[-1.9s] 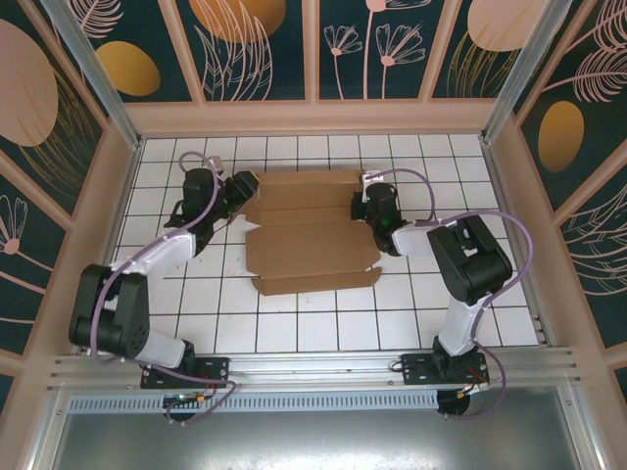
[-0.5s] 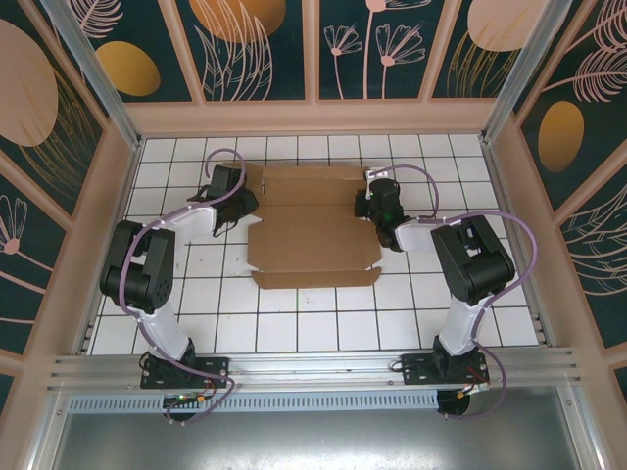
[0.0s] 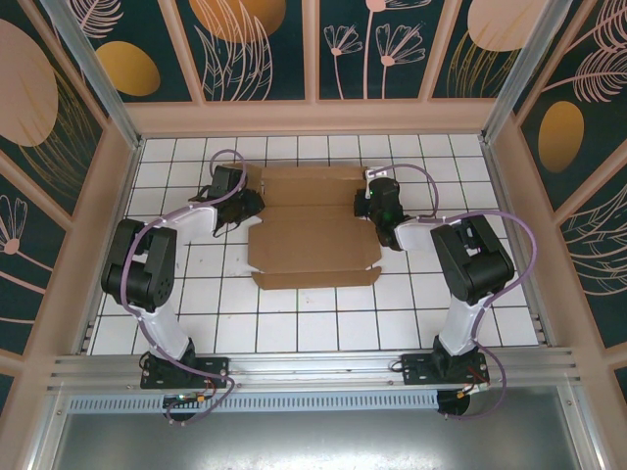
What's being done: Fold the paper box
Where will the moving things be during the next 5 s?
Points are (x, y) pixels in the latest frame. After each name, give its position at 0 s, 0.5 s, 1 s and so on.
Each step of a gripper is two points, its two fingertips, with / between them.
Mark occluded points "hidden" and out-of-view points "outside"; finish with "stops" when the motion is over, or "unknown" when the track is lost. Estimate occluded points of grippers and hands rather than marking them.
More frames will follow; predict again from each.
robot's left gripper: (252, 207)/(259, 203) (274, 214)/(280, 212) (235, 185)/(245, 183) (186, 206)/(203, 202) (203, 192)/(218, 191) (225, 191)/(236, 192) (229, 190)/(240, 191) (221, 201)/(233, 203) (243, 194)/(255, 201) (254, 192)/(268, 202) (252, 187)/(269, 198)

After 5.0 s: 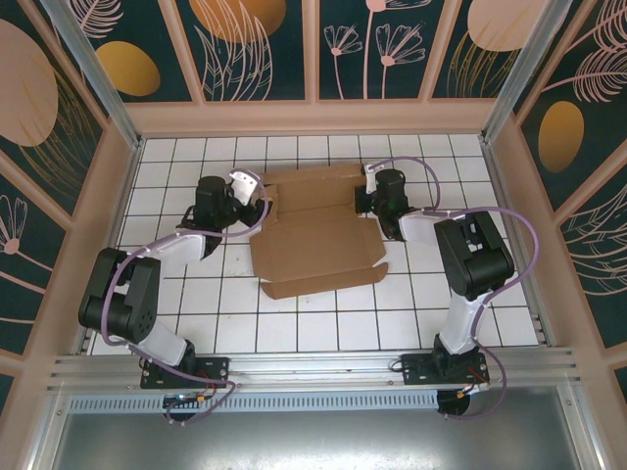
brown cardboard box: (316, 230) (310, 226) (301, 225) (298, 226) (309, 227) (309, 230) (308, 231) (307, 232) (306, 234) (303, 235) (301, 235)
robot's left gripper: (252, 187)/(269, 198) (252, 183)/(257, 186) (247, 182)/(249, 182) (245, 182)/(248, 182) (238, 192)/(260, 193) (232, 162)/(257, 161) (242, 180)/(257, 176) (243, 182)/(254, 178) (244, 180)/(255, 176) (246, 183)/(254, 179) (229, 181)/(250, 173)
robot's right gripper: (359, 189)/(360, 189) (357, 189)/(358, 189) (354, 190)/(355, 190) (351, 193)/(352, 193) (364, 193)/(365, 193) (360, 194)/(361, 194) (359, 195)/(360, 194) (344, 194)/(365, 191) (352, 171)/(367, 172) (350, 181)/(359, 182) (349, 183)/(368, 183)

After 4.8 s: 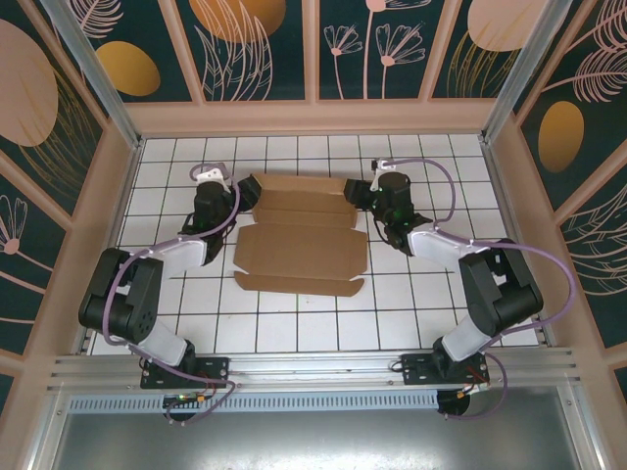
brown cardboard box: (302, 236) (299, 234) (296, 233) (297, 227) (303, 216) (309, 204) (311, 205) (294, 224) (288, 214) (281, 203) (280, 200)
robot's left gripper: (240, 187)/(254, 180) (210, 164)/(232, 155) (202, 180)/(225, 171) (200, 179)/(223, 170) (199, 178)/(221, 169) (192, 169)/(215, 159) (173, 148)/(196, 136) (183, 158)/(206, 148) (184, 159)/(207, 149) (248, 171)/(258, 169) (251, 194)/(264, 190)
robot's right gripper: (349, 182)/(364, 183) (340, 184)/(359, 176) (314, 214)/(325, 191) (307, 196)/(313, 180) (310, 177)/(312, 172) (334, 167)/(337, 163) (329, 235)/(344, 232) (334, 197)/(351, 190) (294, 165)/(309, 155) (281, 164)/(295, 157) (305, 184)/(322, 176)

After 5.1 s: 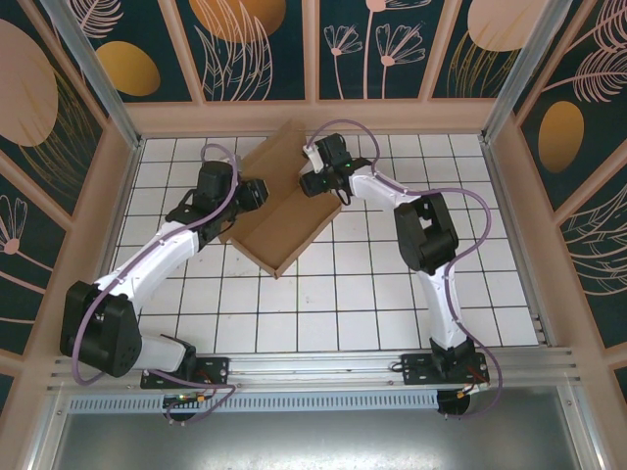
brown cardboard box: (280, 200) (279, 196) (282, 194) (290, 192) (298, 191) stops
robot's left gripper: (249, 191)/(262, 187) (245, 188)/(258, 184) (243, 186)/(256, 182) (244, 187)/(257, 183) (245, 187)/(259, 183) (250, 184)/(269, 180) (237, 171)/(257, 169) (225, 171)/(247, 173) (222, 171)/(241, 174) (237, 172)/(243, 173) (236, 171)/(241, 171)
robot's right gripper: (307, 185)/(323, 176) (314, 189)/(319, 185) (321, 189)/(322, 188) (332, 198)/(337, 195) (343, 204)/(349, 201) (356, 189)/(375, 186) (352, 180)/(368, 171) (357, 172)/(371, 161) (351, 167)/(361, 158) (350, 167)/(353, 164) (335, 170)/(341, 168)

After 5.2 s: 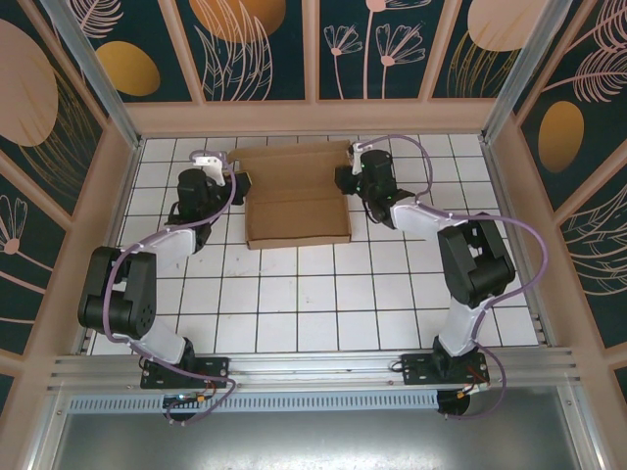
brown cardboard box: (297, 193) (297, 200) (295, 209) (292, 217) stops
robot's left gripper: (241, 174)/(247, 174) (244, 182)/(248, 181) (243, 184)/(245, 183) (241, 193)/(244, 193) (242, 195)/(244, 195) (242, 194)/(243, 194) (243, 205)/(244, 205) (238, 210)/(240, 210) (238, 215)/(247, 213) (227, 234)/(239, 228) (189, 203)/(204, 194)
robot's right gripper: (338, 170)/(345, 169) (339, 178)/(347, 178) (340, 187)/(348, 187) (340, 194)/(348, 195) (340, 195)/(347, 197) (338, 189)/(345, 192) (337, 215)/(345, 218) (345, 226)/(361, 227) (368, 197)/(381, 198) (363, 187)/(377, 189) (353, 186)/(369, 187)

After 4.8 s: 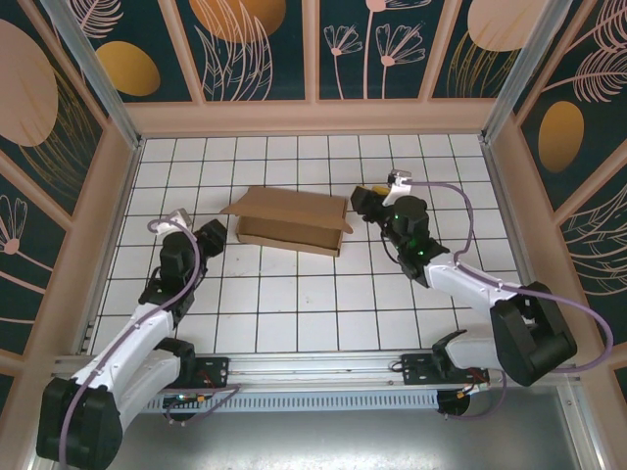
brown cardboard box: (291, 219) (291, 219) (292, 220) (294, 224) (296, 221) (302, 224) (302, 221) stops
robot's left gripper: (205, 229)/(217, 221) (211, 165)/(229, 161) (229, 204)/(247, 201) (237, 212)/(251, 209) (247, 208)/(254, 206) (256, 206)/(258, 206) (256, 204)/(256, 204) (256, 204)/(256, 204) (230, 200)/(241, 197) (274, 215)/(286, 227) (283, 224)/(291, 238)
robot's right gripper: (358, 186)/(374, 188) (341, 189)/(356, 190) (340, 213)/(356, 213) (339, 219)/(354, 220) (344, 217)/(358, 222) (352, 218)/(365, 228) (350, 221)/(362, 231) (338, 223)/(347, 231) stops

